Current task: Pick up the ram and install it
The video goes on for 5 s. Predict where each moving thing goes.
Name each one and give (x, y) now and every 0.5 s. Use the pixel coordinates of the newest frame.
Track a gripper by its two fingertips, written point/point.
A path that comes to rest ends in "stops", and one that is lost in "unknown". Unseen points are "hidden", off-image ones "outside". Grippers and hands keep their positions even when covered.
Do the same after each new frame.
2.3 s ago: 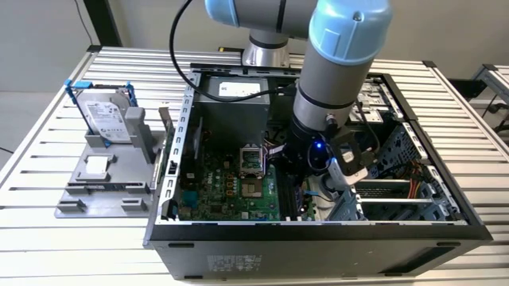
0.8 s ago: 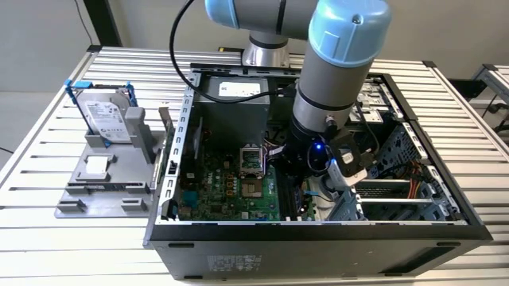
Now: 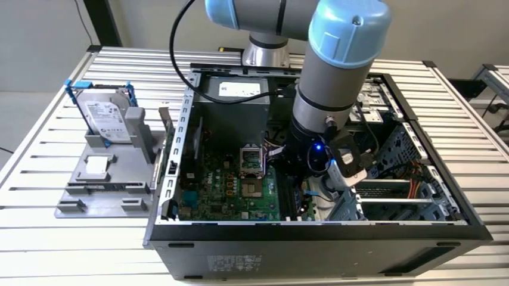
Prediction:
gripper: (297, 184)/(297, 184) (296, 184)/(296, 184) (295, 185)/(295, 185) (295, 185)/(295, 185) (296, 185)/(296, 185) (296, 185)/(296, 185) (296, 186)/(296, 186) (296, 186)/(296, 186) (296, 186)/(296, 186) (319, 183)/(275, 182) (322, 178)/(276, 176)

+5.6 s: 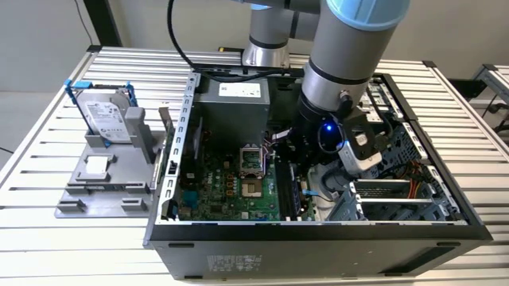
gripper: (325, 170)/(278, 168) (325, 170)/(278, 168) (300, 173)/(300, 173) stops

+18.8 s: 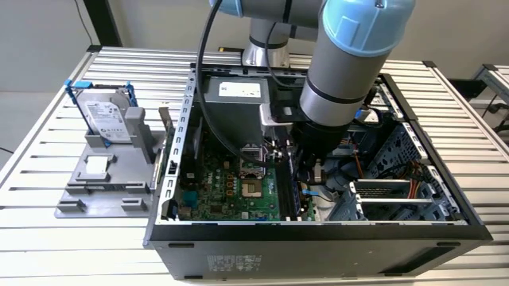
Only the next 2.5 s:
gripper: (299, 178)/(299, 178) (297, 178)/(297, 178) (296, 181)/(296, 181) (296, 181)/(296, 181) (298, 174)/(298, 174) (301, 167)/(301, 167)

